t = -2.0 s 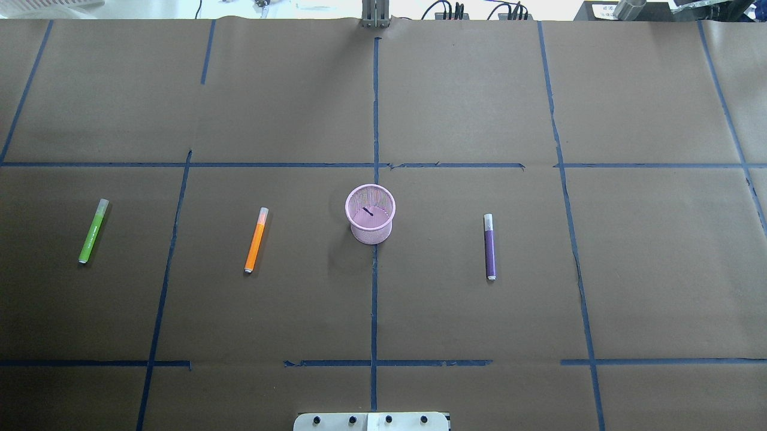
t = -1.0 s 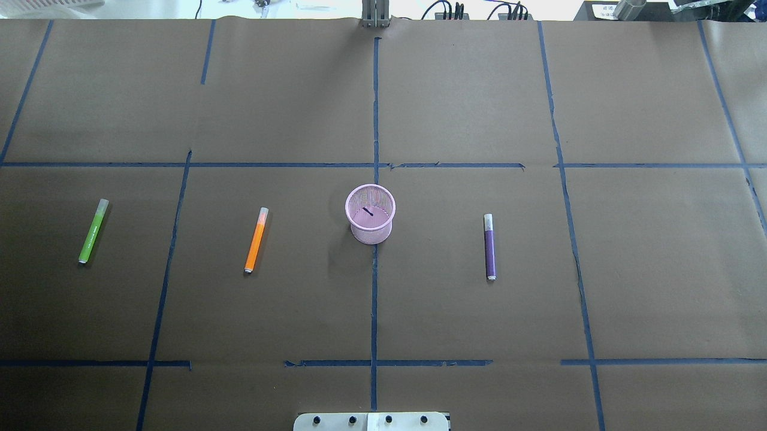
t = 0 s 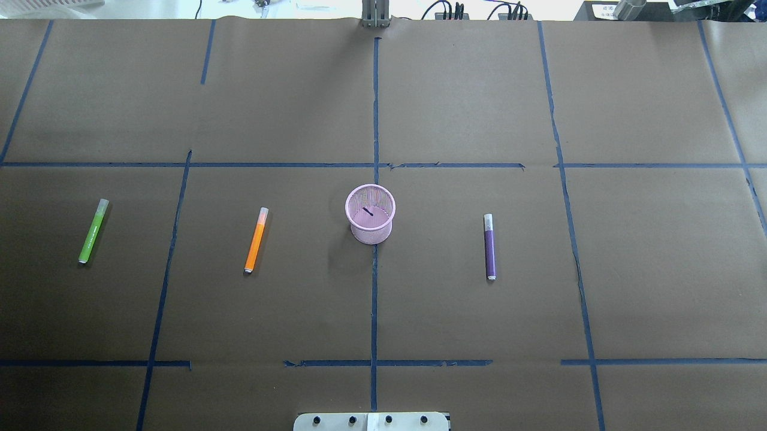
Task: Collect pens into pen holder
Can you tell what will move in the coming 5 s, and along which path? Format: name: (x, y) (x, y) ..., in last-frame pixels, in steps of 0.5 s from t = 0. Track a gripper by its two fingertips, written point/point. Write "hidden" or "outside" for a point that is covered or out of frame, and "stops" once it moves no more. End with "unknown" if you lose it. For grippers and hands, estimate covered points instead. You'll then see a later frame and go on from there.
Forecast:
robot's left gripper: outside outside outside outside (18, 164)/(59, 170) (69, 177)/(109, 185) (81, 195)/(123, 203) (80, 203)/(120, 211) (84, 202)/(124, 208) (92, 204)/(120, 208) (106, 206)/(113, 207)

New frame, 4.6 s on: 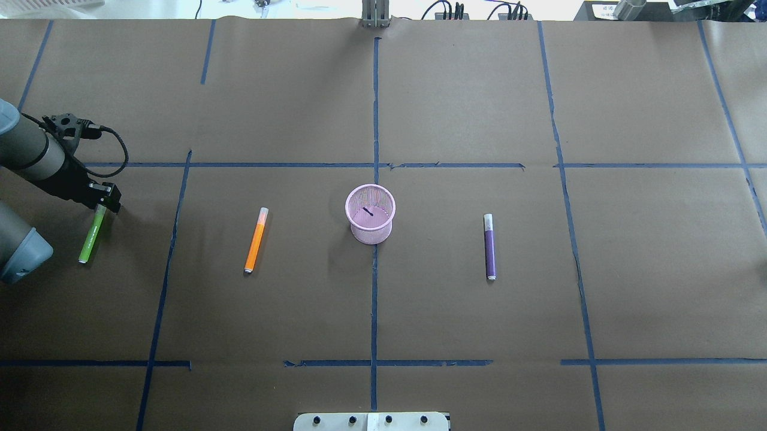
green pen: (93, 231) (98, 229) (113, 206) (154, 136) (224, 87) (324, 114) (360, 158) (364, 183) (364, 206) (364, 212) (371, 216)
robot's left gripper: (96, 205)/(118, 208) (107, 206)/(114, 207) (113, 192)/(120, 193) (162, 107)/(169, 108) (247, 47)/(255, 48) (333, 80)/(341, 82) (363, 121)/(372, 122) (367, 147)/(375, 148) (367, 172)/(375, 174) (367, 176)/(375, 178) (356, 169)/(389, 177)

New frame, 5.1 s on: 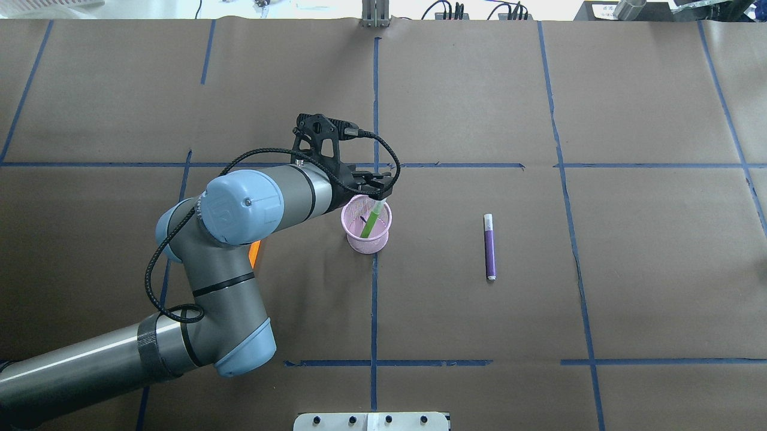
yellow pen: hidden hidden hidden hidden hidden hidden hidden (716, 117) (631, 113) (518, 126) (420, 149)
robot's left gripper: (352, 166)/(390, 176) (324, 146)/(367, 155) (283, 146)/(328, 149) (253, 149)/(300, 153) (229, 151)/(277, 156) (206, 169)/(253, 177) (219, 188)/(262, 200) (230, 195)/(269, 208) (237, 206)/(276, 217) (241, 210)/(280, 221) (244, 210)/(283, 222)
robot's right gripper: outside outside outside outside outside outside (758, 140)/(765, 137) (710, 105)/(717, 102) (628, 101)/(635, 99) (513, 113)/(522, 111) (410, 139)/(419, 136)

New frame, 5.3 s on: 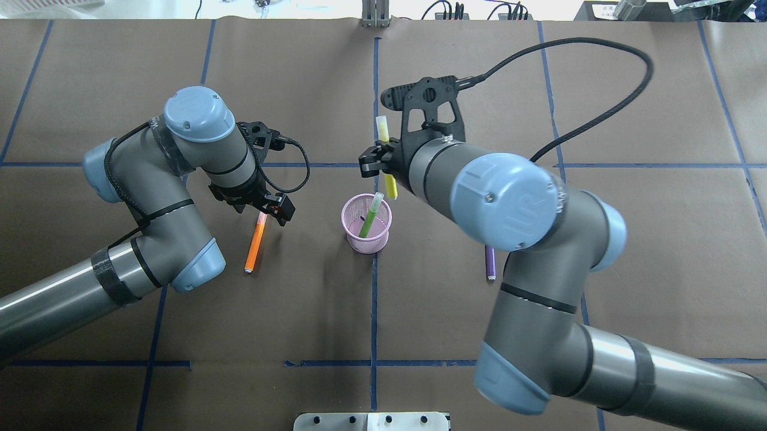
orange pen: (256, 241) (256, 241) (256, 241) (256, 241) (256, 241) (256, 241) (256, 241) (255, 232) (253, 195) (268, 142) (305, 98)
yellow pen: (387, 157) (366, 172) (360, 187) (363, 209) (368, 214) stops
robot's left gripper: (244, 210)/(283, 222) (245, 212)/(283, 224) (245, 214)/(283, 227) (245, 215)/(283, 228) (245, 215)/(284, 228) (246, 215)/(283, 228) (259, 222)/(273, 227) (261, 219)/(268, 221) (256, 160)/(264, 162) (281, 109)/(289, 110) (302, 69)/(311, 69)
robot's right gripper: (381, 146)/(390, 144) (354, 158)/(363, 156) (353, 177)/(362, 175) (354, 182)/(369, 179) (342, 178)/(380, 170) (368, 151)/(418, 142) (418, 143)/(468, 136) (460, 141)/(508, 133) (490, 159)/(535, 150) (479, 193)/(522, 185) (473, 216)/(517, 212)

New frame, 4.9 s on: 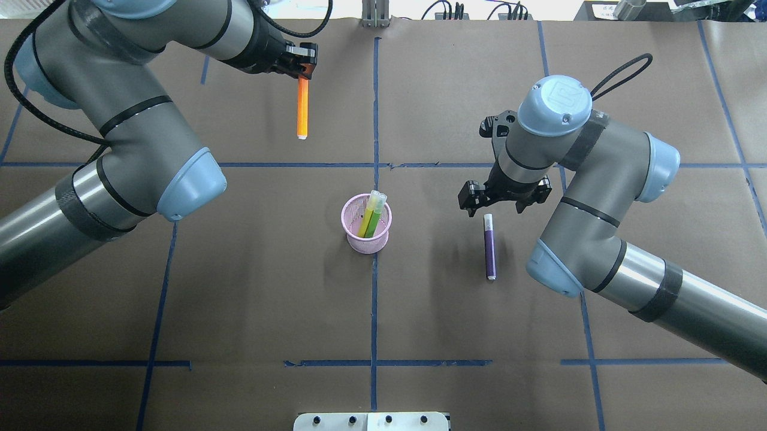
orange pen: (303, 99) (317, 88) (330, 88) (340, 112) (351, 136) (353, 169) (356, 197) (359, 209) stops
robot's left gripper: (300, 74)/(309, 74) (313, 53)/(322, 53) (339, 61)/(349, 61) (350, 75)/(359, 74) (341, 102)/(350, 102) (349, 149)/(358, 149) (351, 182)/(359, 183) (355, 191)/(364, 192) (341, 189)/(379, 194) (316, 161)/(361, 164) (252, 109)/(297, 111)
robot's right gripper: (472, 213)/(516, 209) (478, 226)/(521, 224) (476, 229)/(519, 228) (473, 235)/(515, 233) stops

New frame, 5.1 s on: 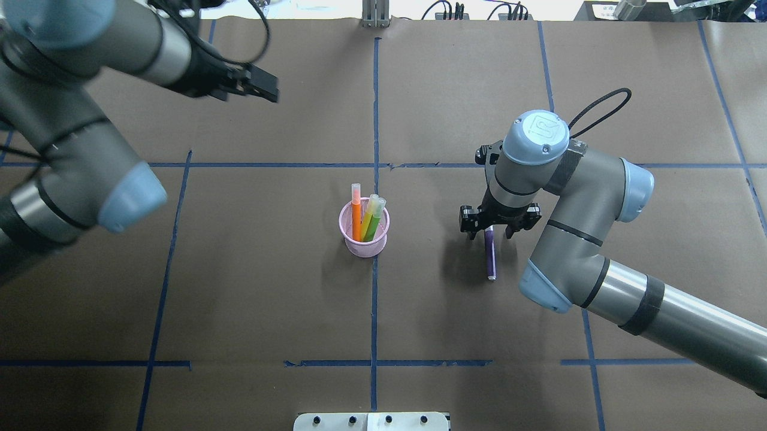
purple pen: (489, 247) (489, 247) (492, 245) (491, 233) (482, 206) (468, 171) (452, 127) (432, 119) (379, 168) (366, 183) (365, 193)
robot's left gripper: (233, 98)/(279, 100) (139, 54)/(186, 59) (75, 49)/(121, 58) (7, 40)/(50, 53) outside outside outside stops
robot's right gripper: (470, 236)/(509, 235) (478, 237)/(501, 236) (487, 232)/(495, 232) (483, 224)/(491, 224) (476, 195)/(484, 194) (461, 163)/(469, 162) (436, 109)/(445, 107) (413, 106)/(423, 104) (362, 157)/(372, 155) (355, 173)/(365, 171) (357, 177)/(366, 175)

